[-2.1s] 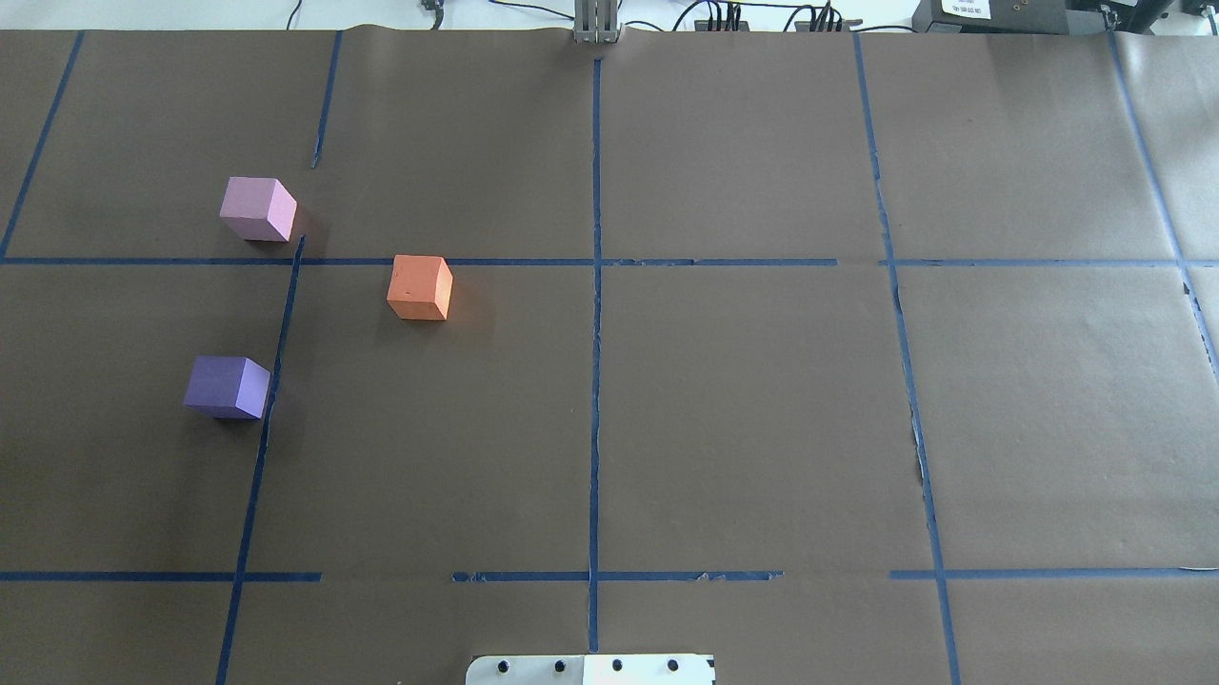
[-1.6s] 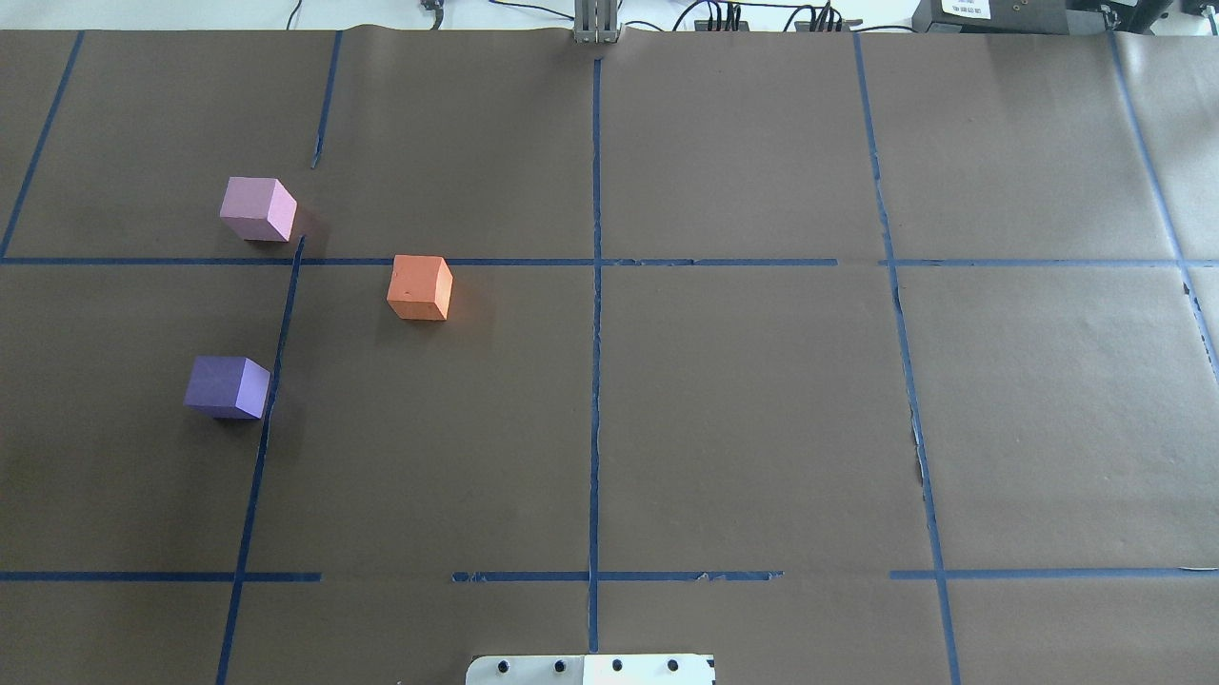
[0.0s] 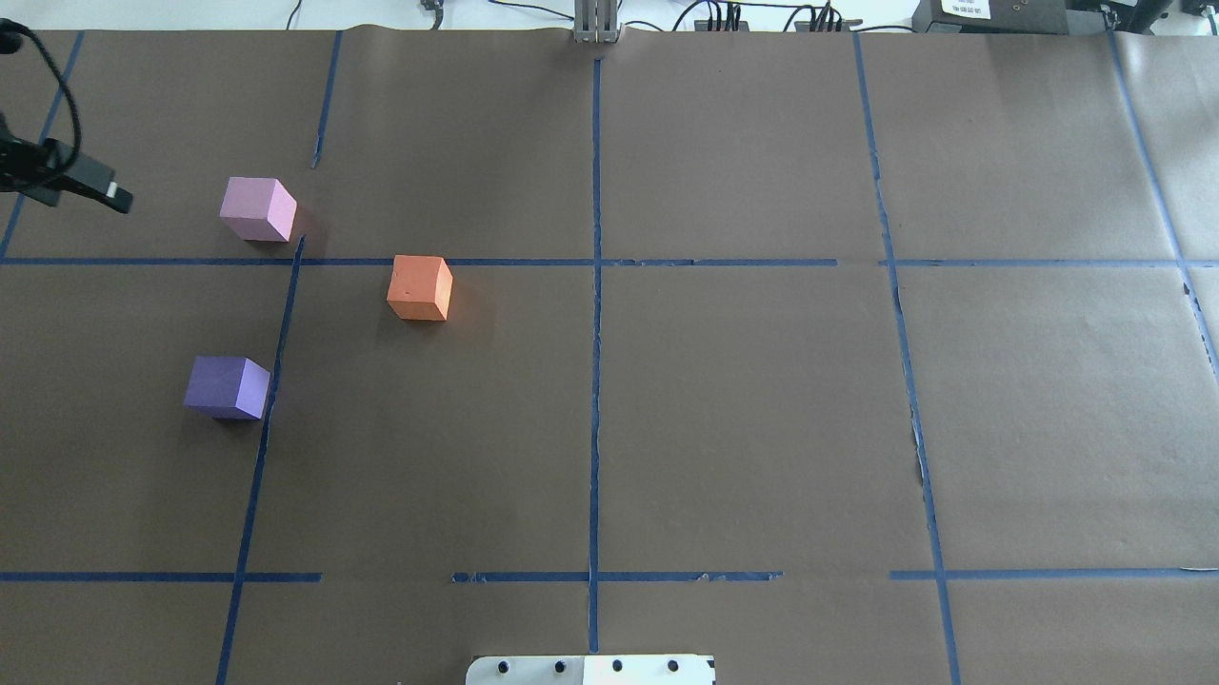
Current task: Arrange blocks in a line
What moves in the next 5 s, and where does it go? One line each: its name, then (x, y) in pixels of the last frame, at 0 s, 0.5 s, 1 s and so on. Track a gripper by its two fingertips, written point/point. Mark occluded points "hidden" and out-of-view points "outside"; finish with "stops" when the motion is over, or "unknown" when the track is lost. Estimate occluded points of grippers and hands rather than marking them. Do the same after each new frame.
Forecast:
orange cube: (419, 287) (419, 287) (419, 287) (419, 287) (419, 287) (419, 287) (419, 287) (419, 287) (423, 289) (397, 255) (312, 245)
robot's left gripper: (58, 201)/(125, 207) (290, 232)/(356, 244) (350, 253)/(417, 264) (373, 283)/(441, 289) (381, 286)/(449, 292) (376, 288)/(444, 294) (382, 288)/(446, 293) (395, 287)/(452, 293) (404, 289)/(448, 293) (385, 248)/(423, 251) (261, 249)/(301, 250)

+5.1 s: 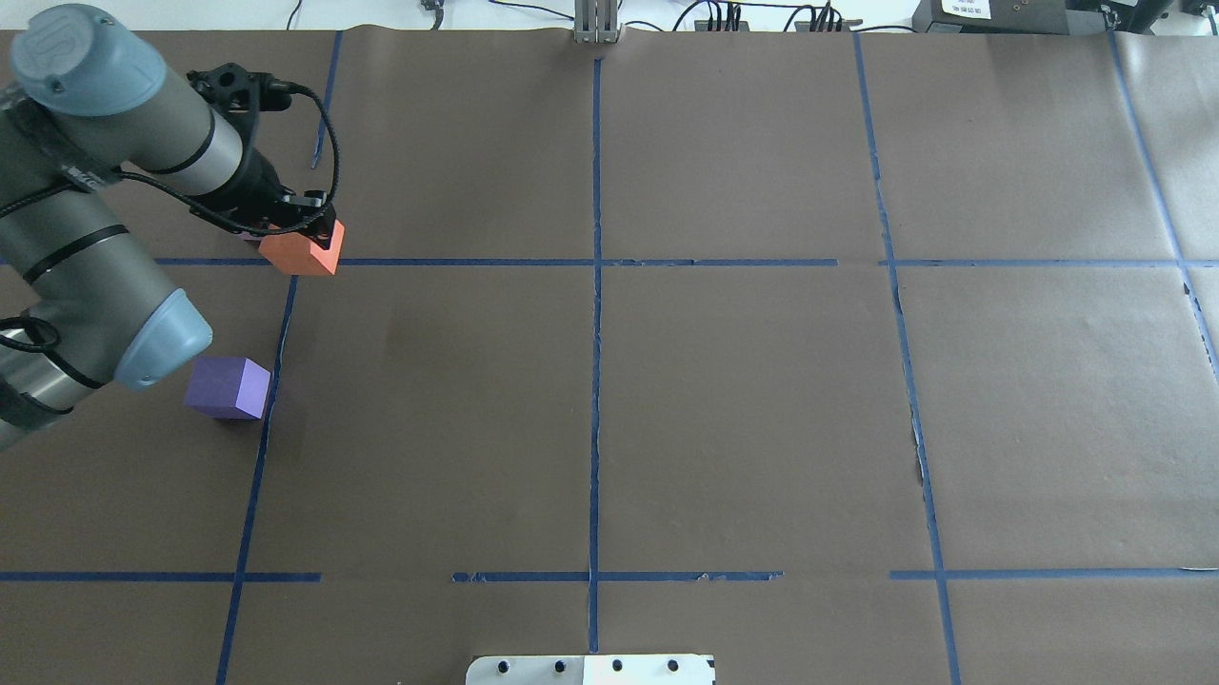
orange cube: (301, 244) (219, 269) (215, 273) (221, 277) (228, 281) (233, 284) stops
robot's left gripper: (247, 253)/(287, 254) (200, 270)/(240, 270) (200, 277)/(239, 277) (208, 281)/(245, 281) (216, 284)/(252, 284) (222, 289)/(258, 288) (224, 290)/(261, 289) (227, 292)/(263, 290) (216, 293)/(269, 292) (213, 285)/(277, 284) (146, 219)/(218, 213)

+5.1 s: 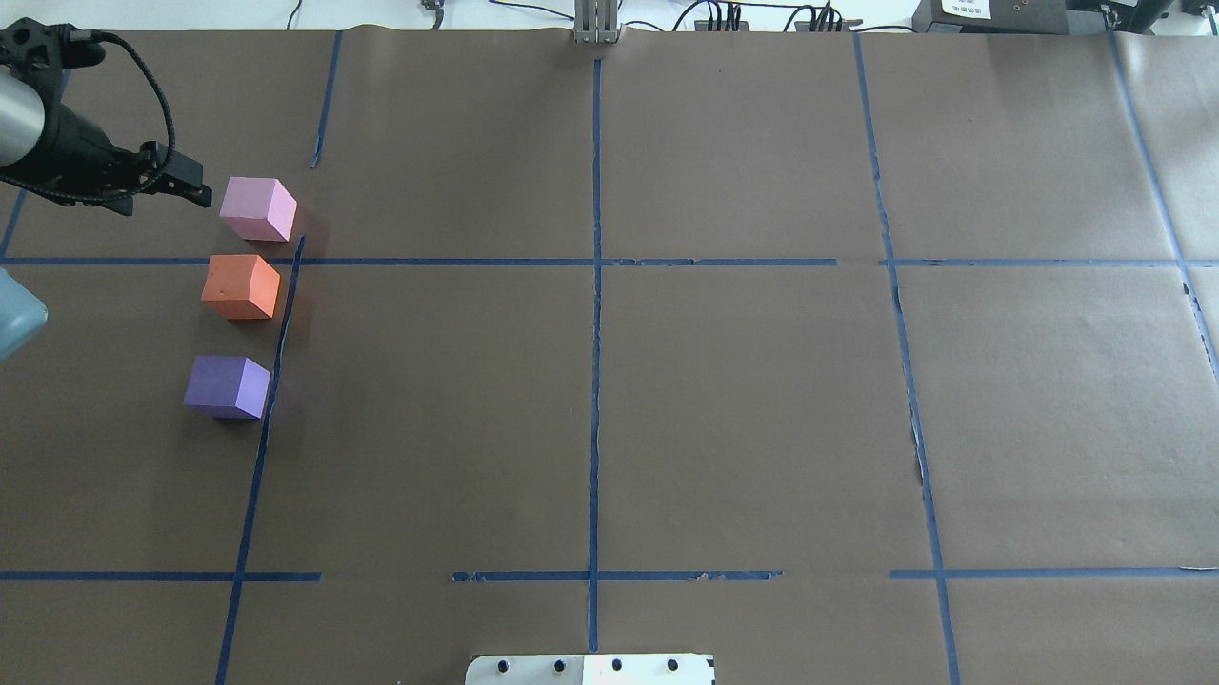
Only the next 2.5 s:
robot's left gripper: (136, 211)/(209, 204) (69, 171)/(145, 176) outside outside outside outside

